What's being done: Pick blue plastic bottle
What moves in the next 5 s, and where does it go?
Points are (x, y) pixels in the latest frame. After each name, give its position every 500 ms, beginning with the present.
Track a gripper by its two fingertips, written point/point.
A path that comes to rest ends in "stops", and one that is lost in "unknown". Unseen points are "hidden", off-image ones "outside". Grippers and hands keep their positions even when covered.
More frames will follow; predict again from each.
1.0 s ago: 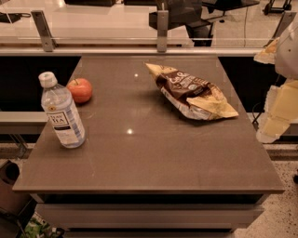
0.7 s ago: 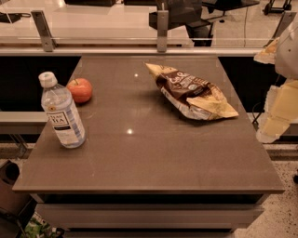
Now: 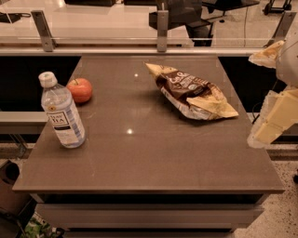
robot gripper: (253, 144)/(250, 59) (222, 139)/(226, 57) (190, 133)/(199, 53) (161, 136)/(173, 56) (149, 137)/(163, 58) (143, 137)/(159, 63) (132, 141)/(149, 74) (117, 138)/(136, 75) (101, 134)/(121, 74) (89, 133)/(110, 74) (78, 131)/(100, 74)

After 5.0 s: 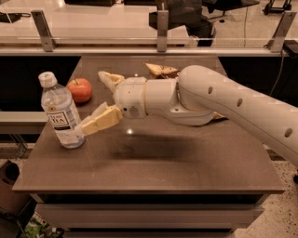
clear plastic bottle with white cap: (63, 113) (63, 113) (63, 113) (63, 109) (63, 106) (61, 107) (59, 108) (59, 99) (60, 90) (62, 76) (64, 63)
robot gripper: (78, 131)/(100, 74) (67, 130)/(89, 73) (57, 131)/(80, 74) (53, 122)/(70, 89) (51, 118)/(66, 94) (49, 118)/(64, 95) (48, 119)/(62, 96) (48, 111)/(63, 87) (49, 103)/(64, 78) (51, 91)/(67, 64) (54, 79)/(69, 51)

